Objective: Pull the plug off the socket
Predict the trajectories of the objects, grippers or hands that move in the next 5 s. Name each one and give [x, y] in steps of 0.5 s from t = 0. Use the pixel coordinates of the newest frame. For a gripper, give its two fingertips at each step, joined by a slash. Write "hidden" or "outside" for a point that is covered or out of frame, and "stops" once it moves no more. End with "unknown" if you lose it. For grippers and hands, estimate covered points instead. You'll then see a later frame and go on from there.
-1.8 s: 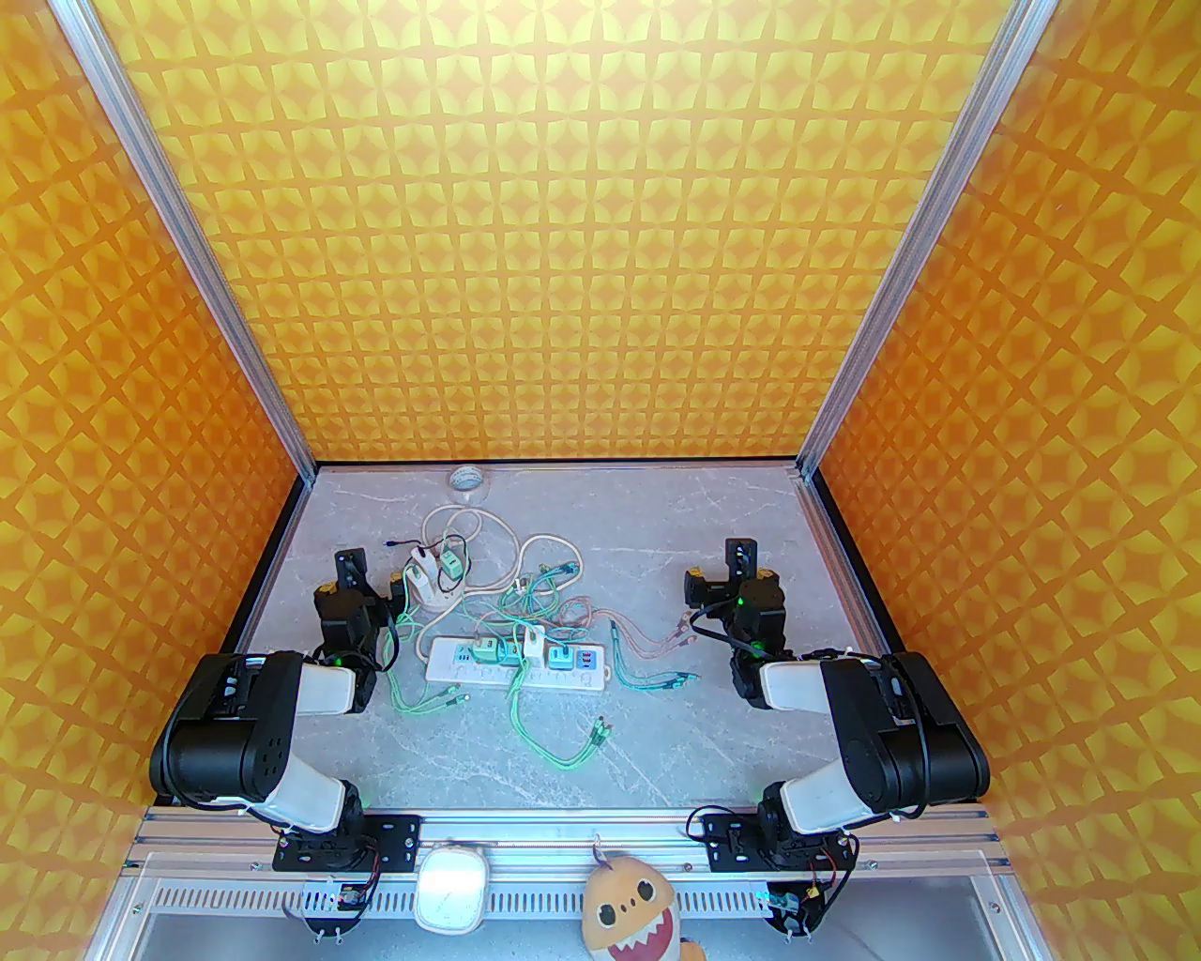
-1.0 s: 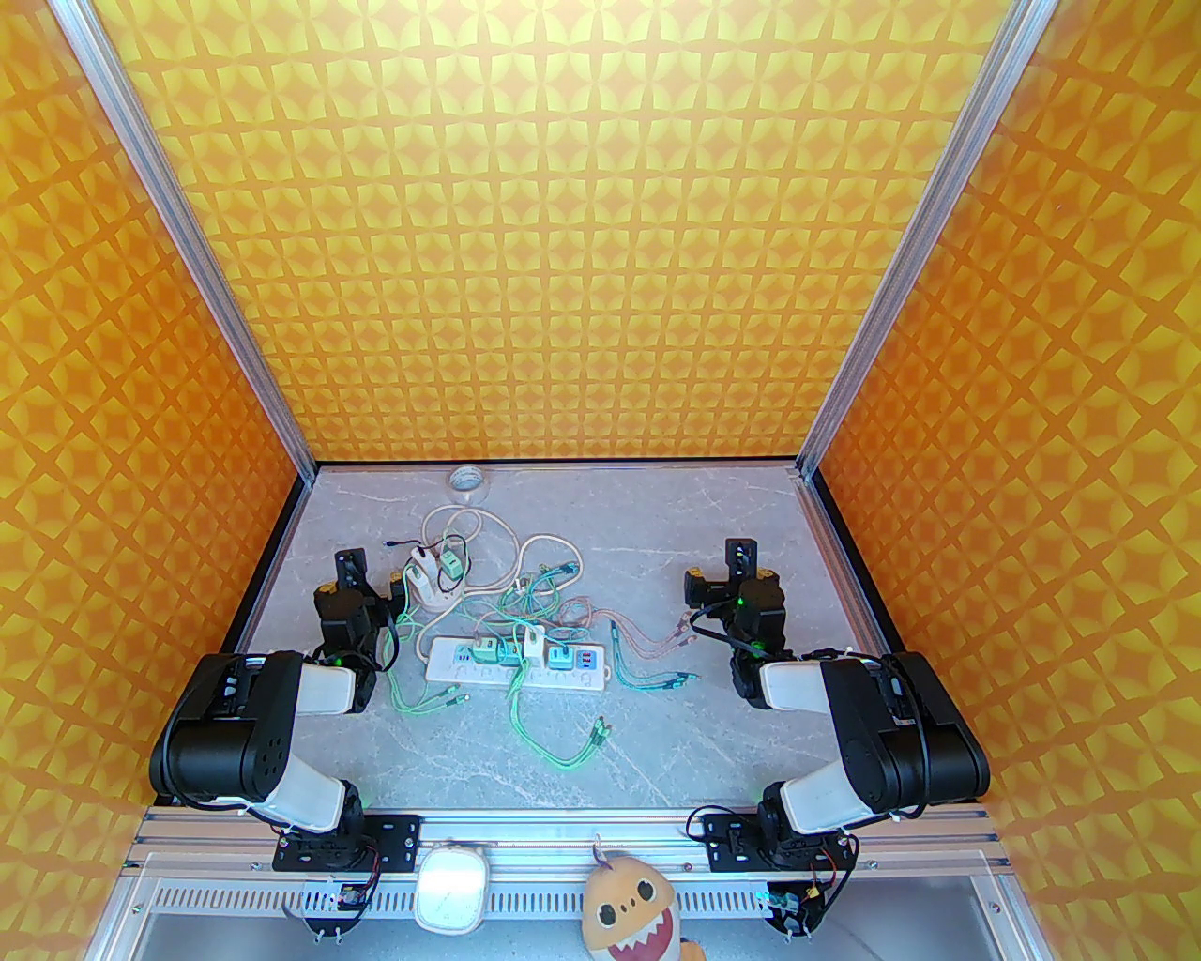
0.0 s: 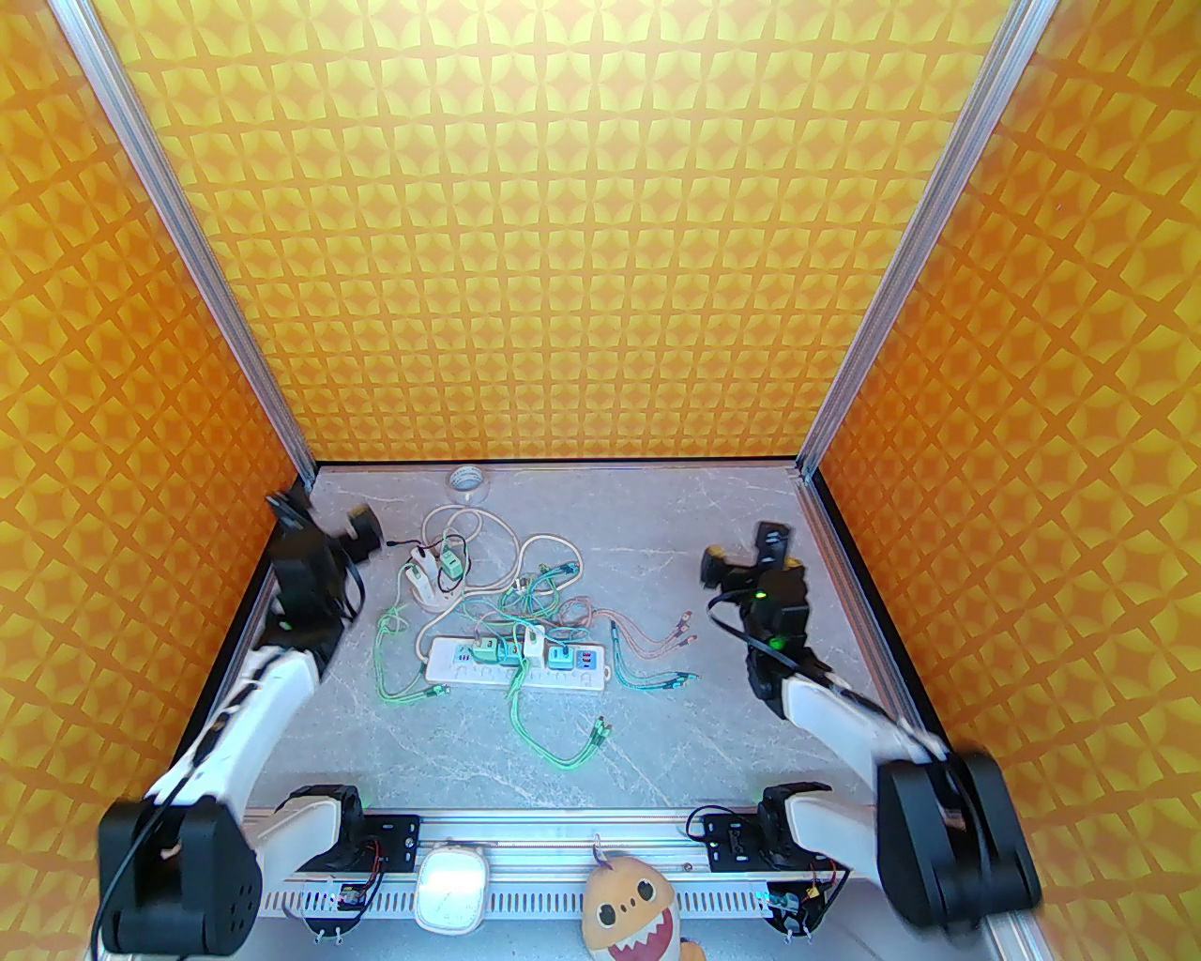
white power strip: [516, 664] [516, 664] [516, 664] [521, 664] [545, 661] [545, 668] [541, 669] [537, 667] stops
teal plug: [559, 657] [559, 657] [559, 657] [563, 658] [578, 666] [560, 687] [549, 689] hidden hidden hidden hidden
white plug: [533, 642] [533, 642] [534, 642] [538, 642] [555, 642] [552, 657] [547, 659] [543, 659] [539, 659] hidden hidden
left gripper: [295, 546]/[368, 520] [344, 611]/[409, 586] [392, 644]/[442, 640] [436, 651]/[467, 674] [465, 628]/[487, 655] [483, 603]/[503, 625] [487, 590]/[508, 609] [478, 622]/[508, 634] [465, 666]/[507, 669] [470, 677]/[508, 682] [486, 686]/[516, 696]
right gripper: [708, 567]/[790, 576] [667, 571]/[738, 571] [632, 599]/[683, 590] [605, 636]/[633, 620] [600, 645]/[614, 630] [620, 649]/[631, 634] [614, 663]/[630, 646] [581, 682]/[603, 664] [544, 701]/[571, 683] [527, 703]/[555, 687] [526, 700]/[553, 687]

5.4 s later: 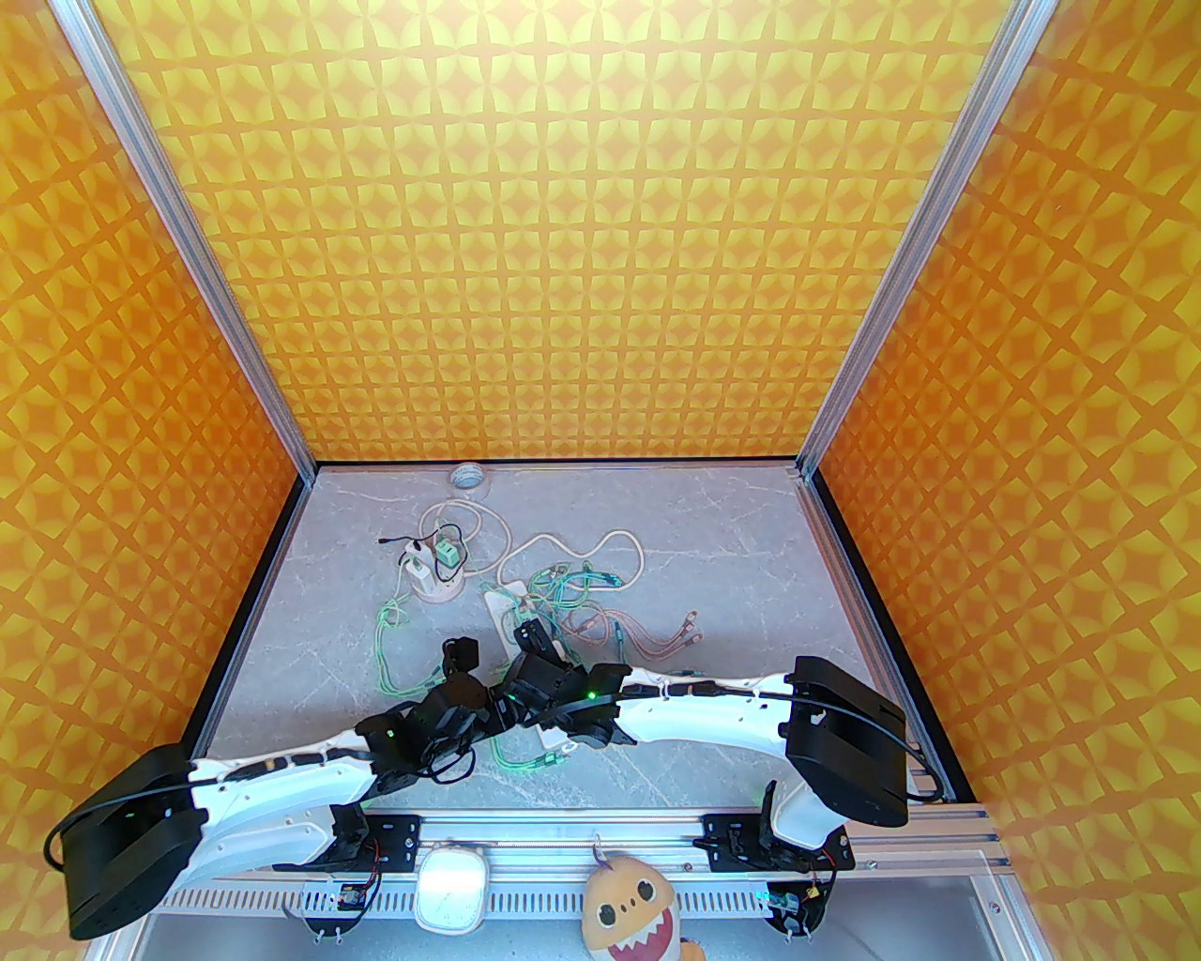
teal plug: hidden hidden hidden hidden hidden hidden hidden hidden [692, 584] [685, 584] [666, 589]
left gripper: [499, 693]/[522, 708] [502, 691]/[524, 706] [505, 690]/[527, 705] [509, 689]/[529, 704] [503, 682]/[529, 694] [498, 674]/[529, 684] [488, 669]/[525, 673] [465, 676]/[507, 676] [453, 681]/[498, 680] stops
right gripper: [525, 698]/[552, 687] [525, 698]/[551, 687] [525, 697]/[550, 687] [525, 696]/[550, 687] [550, 678]/[573, 669] [574, 660]/[596, 651] [608, 632]/[629, 624] [659, 587]/[679, 580] [680, 576]/[699, 581] [682, 568]/[707, 585] [674, 563]/[711, 578]

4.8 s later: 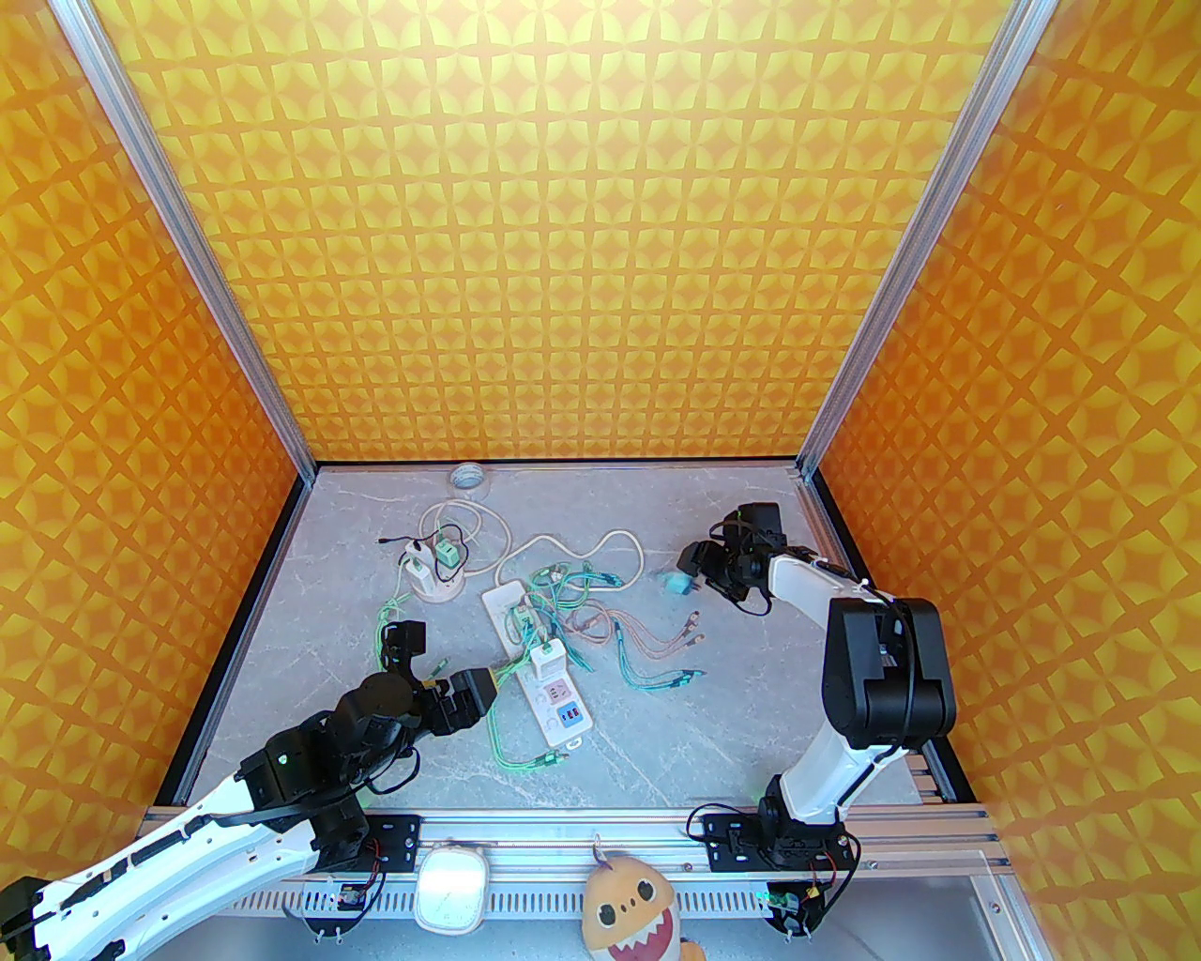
teal plug: [677, 584] [655, 595] [655, 595] hidden [655, 595] stops
left gripper: [447, 687]/[493, 685] [450, 687]/[496, 685] [458, 679]/[503, 677] [472, 670]/[512, 668] [481, 654]/[515, 654] [467, 636]/[501, 633] [469, 630]/[504, 628] stops
right gripper: [679, 561]/[711, 584] [661, 569]/[704, 576] [619, 601]/[664, 602] [584, 642]/[629, 638] [567, 676]/[610, 666] [539, 684]/[579, 668] [530, 675]/[567, 658] stops

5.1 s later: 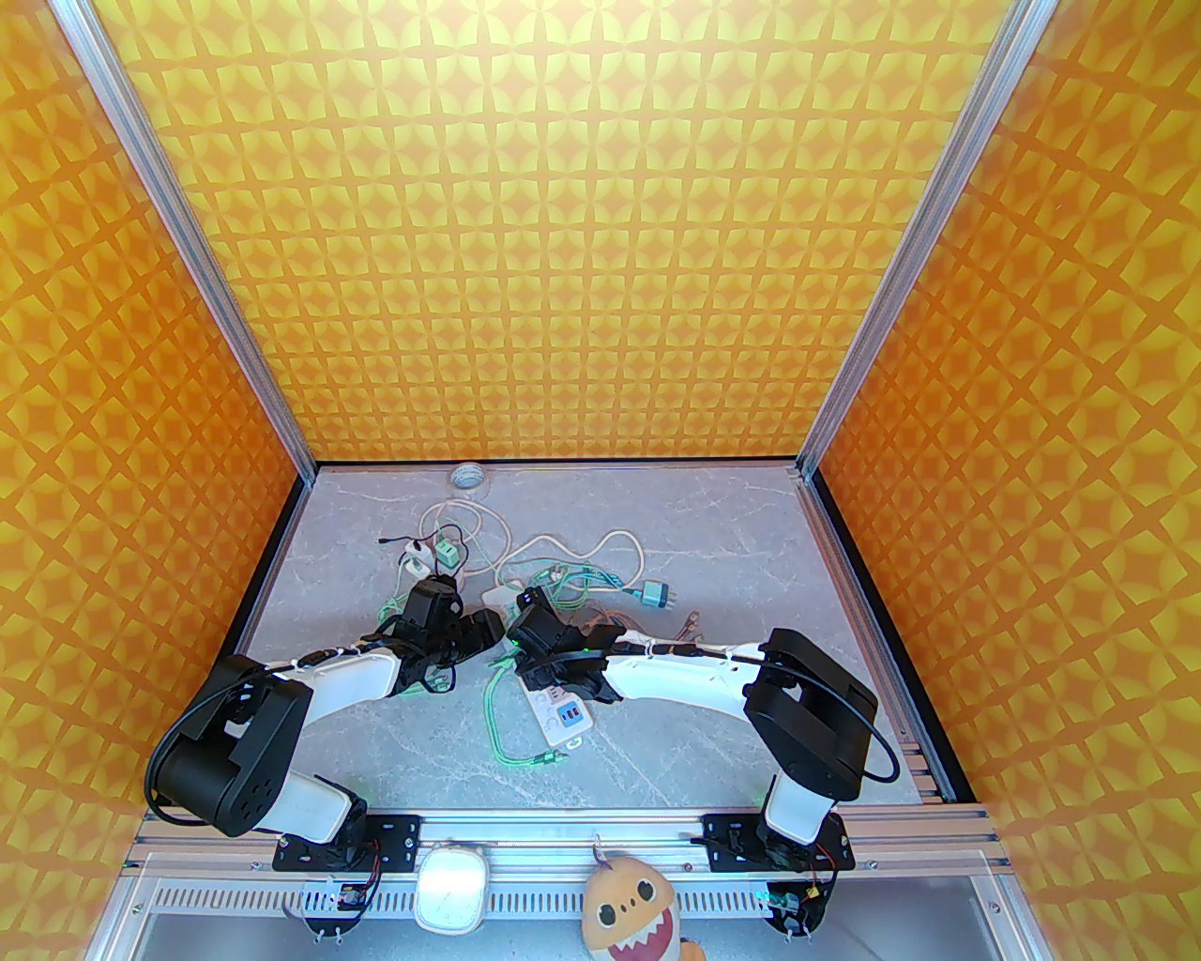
left gripper: [471, 627]/[503, 625] [472, 627]/[502, 626] [474, 626]/[501, 627] [475, 625]/[501, 627] [475, 625]/[501, 627] [474, 625]/[501, 625] [467, 625]/[498, 624] [469, 651]/[503, 653] [492, 677]/[523, 683] [502, 675]/[532, 683] [506, 672]/[535, 679]

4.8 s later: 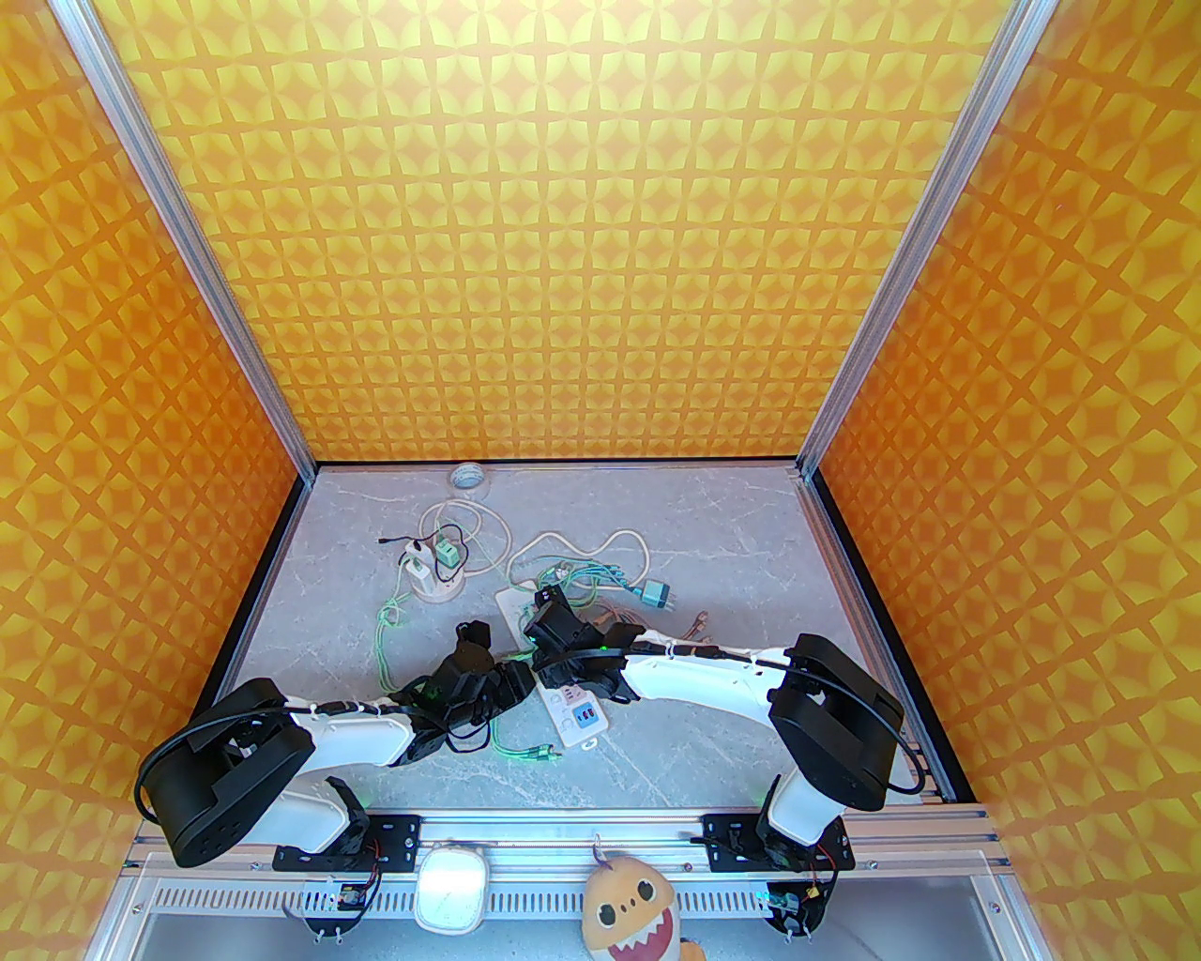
teal plug: [655, 595] [655, 595] [655, 595] [655, 595] [655, 595] hidden [691, 589] [682, 588] [675, 590] stops
left gripper: [507, 672]/[535, 679] [506, 672]/[534, 679] [505, 672]/[534, 679] [505, 672]/[533, 679] [486, 654]/[523, 657] [470, 660]/[513, 658] stops
right gripper: [539, 668]/[569, 655] [539, 666]/[569, 653] [539, 664]/[569, 651] [539, 663]/[569, 649] [581, 630]/[610, 620] [643, 594]/[671, 589] [687, 577]/[714, 580] [691, 580]/[718, 592] [686, 577]/[720, 594] [663, 570]/[710, 580] [636, 575]/[680, 579]

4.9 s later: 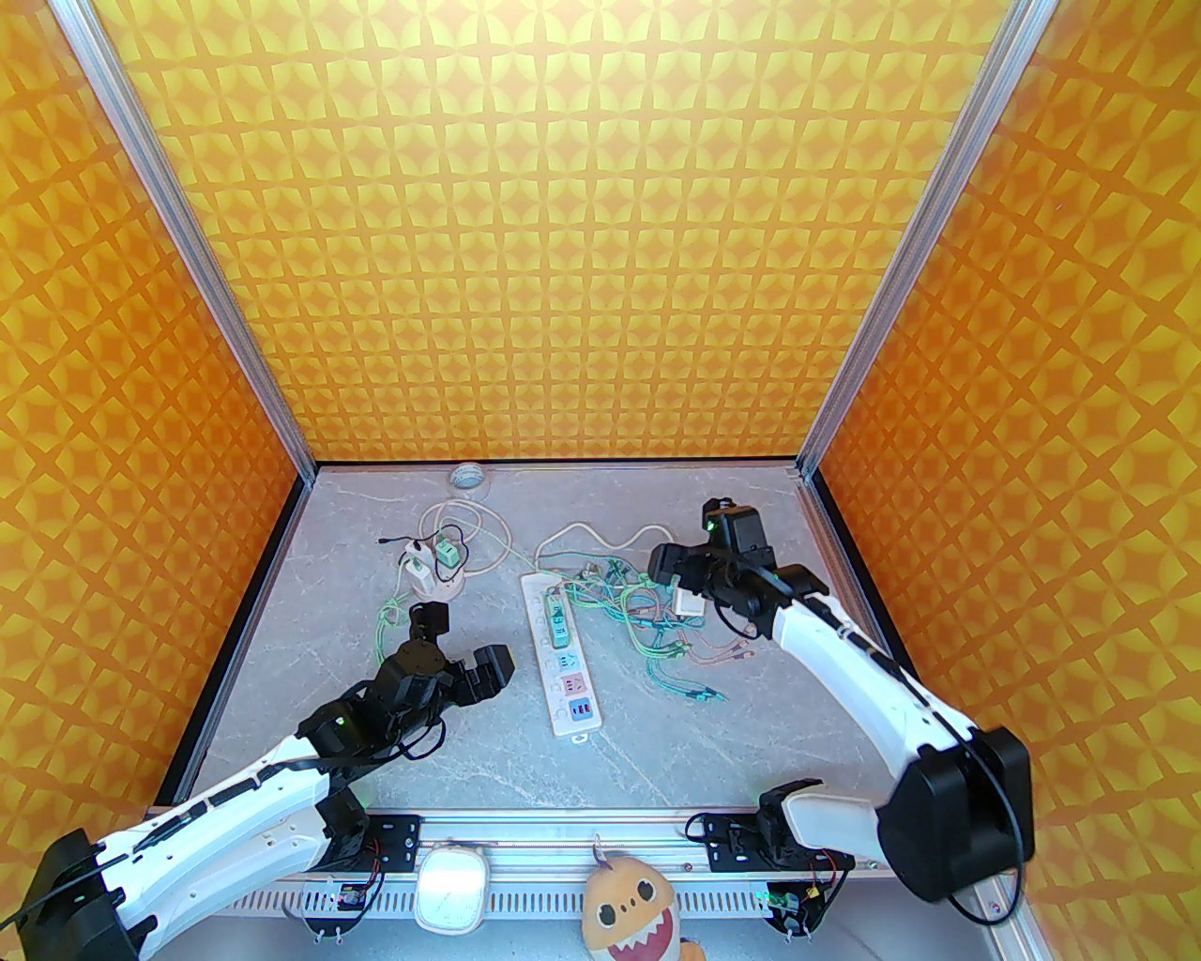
left gripper: [465, 666]/[510, 663] [467, 663]/[510, 659] [465, 665]/[509, 662] [462, 664]/[507, 659] [473, 649]/[512, 643] [487, 634]/[520, 630] [499, 625]/[528, 623] stops
right gripper: [651, 565]/[696, 571] [574, 618]/[616, 610] [549, 632]/[585, 619] [540, 638]/[570, 624] [538, 644]/[566, 631] [537, 648]/[565, 634] [537, 648]/[565, 634] [540, 648]/[566, 634] [536, 645]/[562, 631] stops

